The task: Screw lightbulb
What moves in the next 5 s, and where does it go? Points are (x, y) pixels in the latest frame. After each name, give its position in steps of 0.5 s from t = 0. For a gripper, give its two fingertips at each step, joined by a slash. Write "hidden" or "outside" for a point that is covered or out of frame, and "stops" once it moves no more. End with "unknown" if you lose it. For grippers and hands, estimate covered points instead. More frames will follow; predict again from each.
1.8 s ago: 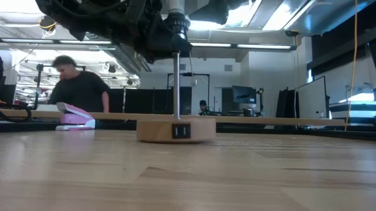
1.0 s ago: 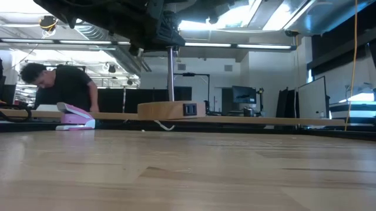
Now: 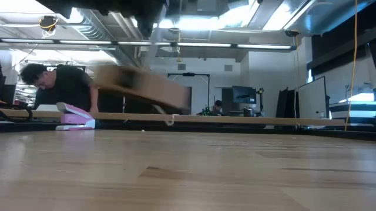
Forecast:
lamp with round wooden base: (146, 57) (145, 55) (152, 58) (150, 62) (137, 51) (128, 42) (144, 49) (152, 55) (150, 57) (147, 59) (150, 53)
robot's left gripper: (185, 7)/outside outside (180, 18)/(183, 12) (173, 29)/(177, 26) (176, 27)/(180, 23) outside outside (170, 28)/(175, 26) (168, 29)/(173, 26) (168, 29)/(173, 27) (171, 21)/(175, 18)
robot's right gripper: outside outside outside/(183, 5) outside/(169, 0) outside outside outside outside outside/(172, 1) outside/(170, 1) outside

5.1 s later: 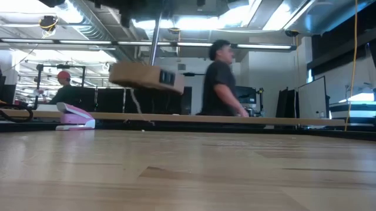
lamp with round wooden base: (151, 52) (154, 52) (157, 53) (159, 60) (161, 73) (163, 86) (164, 91) stops
white lightbulb: hidden hidden hidden hidden hidden (243, 83) (245, 90) (248, 103) (251, 116) (264, 120) (283, 119)
robot's left gripper: (174, 13)/(177, 8) outside (181, 10)/(183, 5) (199, 46)/(203, 43) (198, 68)/(203, 65) (165, 76)/(167, 74) (135, 83)/(135, 81) (135, 83)/(135, 80) (130, 33)/(129, 26) (118, 29)/(116, 18) (113, 40)/(107, 30)
robot's right gripper: outside outside outside outside/(206, 0) (237, 23)/(235, 29) (248, 66)/(246, 69) (267, 127)/(262, 124) (266, 133)/(259, 127) (277, 71)/(271, 75) (281, 33)/(281, 33) (293, 31)/(291, 33)

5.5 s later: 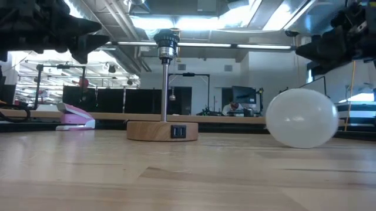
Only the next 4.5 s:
white lightbulb: (302, 118) (331, 119) (340, 120) (330, 119) (300, 118) (271, 118) (261, 119) (254, 120) stops
robot's left gripper: (110, 40)/(102, 29) (104, 51)/(98, 42) (102, 57)/(97, 48) stops
robot's right gripper: (298, 48)/(297, 50) (297, 55)/(295, 57) stops

